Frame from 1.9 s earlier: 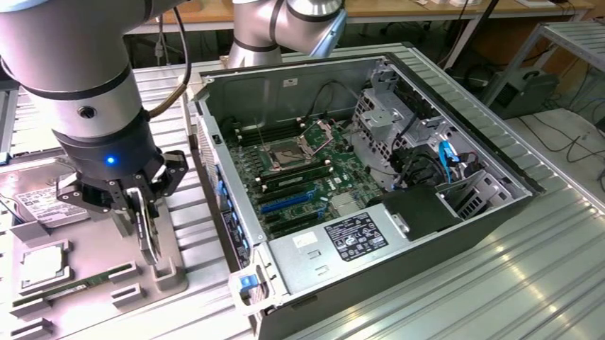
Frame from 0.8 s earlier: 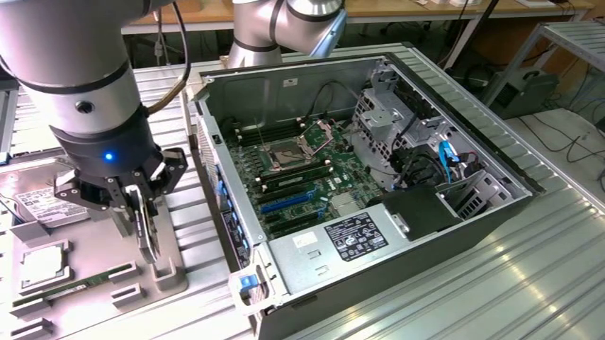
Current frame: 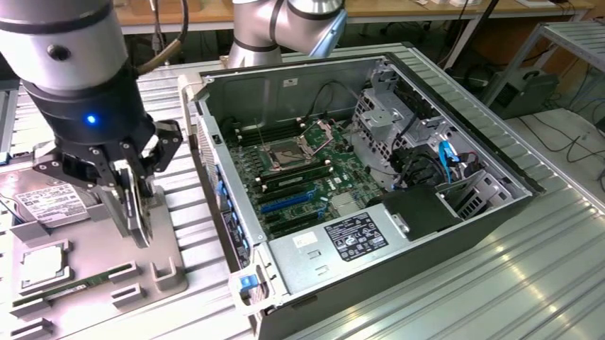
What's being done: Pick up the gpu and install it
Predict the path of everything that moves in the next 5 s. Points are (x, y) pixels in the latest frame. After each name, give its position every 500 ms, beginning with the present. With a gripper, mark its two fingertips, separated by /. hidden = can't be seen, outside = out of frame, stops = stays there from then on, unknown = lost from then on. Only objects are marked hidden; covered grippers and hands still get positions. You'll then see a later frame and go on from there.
graphics card: (135, 202) (130, 189) (125, 176) (120, 162) (114, 149) (118, 149) (128, 147) (142, 144) (159, 141) (170, 138) (183, 136)
gripper: (145, 192)/(128, 196) (139, 178)/(122, 182) (134, 165)/(116, 169) (129, 151)/(109, 156) (125, 141)/(104, 145) (125, 140)/(105, 144) (139, 138)/(119, 142) (155, 135)/(136, 139) (168, 132)/(150, 136) (178, 131)/(159, 134) (189, 129)/(171, 132)

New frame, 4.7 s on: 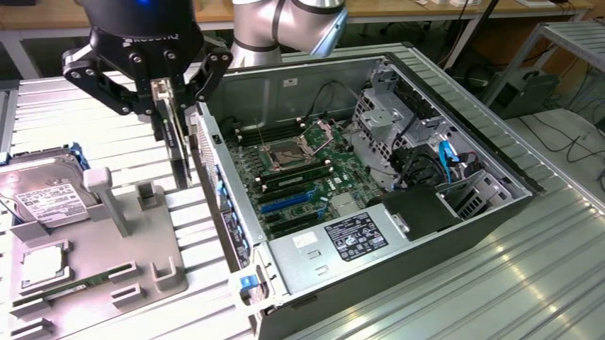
graphics card: (175, 137) (188, 135) (203, 132) (218, 129) (232, 126) (244, 124) (255, 122) (266, 120) (277, 118) (286, 116) (296, 114)
gripper: (182, 130)/(164, 133) (194, 128)/(176, 131) (205, 126)/(188, 129) (223, 122)/(206, 126) (236, 120)/(220, 123) (245, 118)/(230, 121) (259, 116)/(244, 119) (268, 114)/(254, 117) (278, 113)/(264, 115) (287, 111)/(273, 114) (295, 109)/(282, 112)

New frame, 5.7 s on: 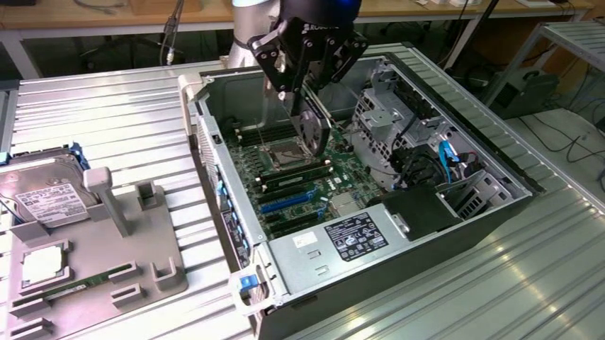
graphics card: (306, 111) (316, 110) (324, 108) (331, 107) (339, 105) (346, 104) (355, 101) stops
gripper: (307, 107)/(293, 110) (314, 106)/(301, 109) (322, 105)/(309, 107) (329, 104)/(317, 106) (336, 102)/(324, 105) (343, 101)/(331, 103) (362, 98)/(350, 100) stops

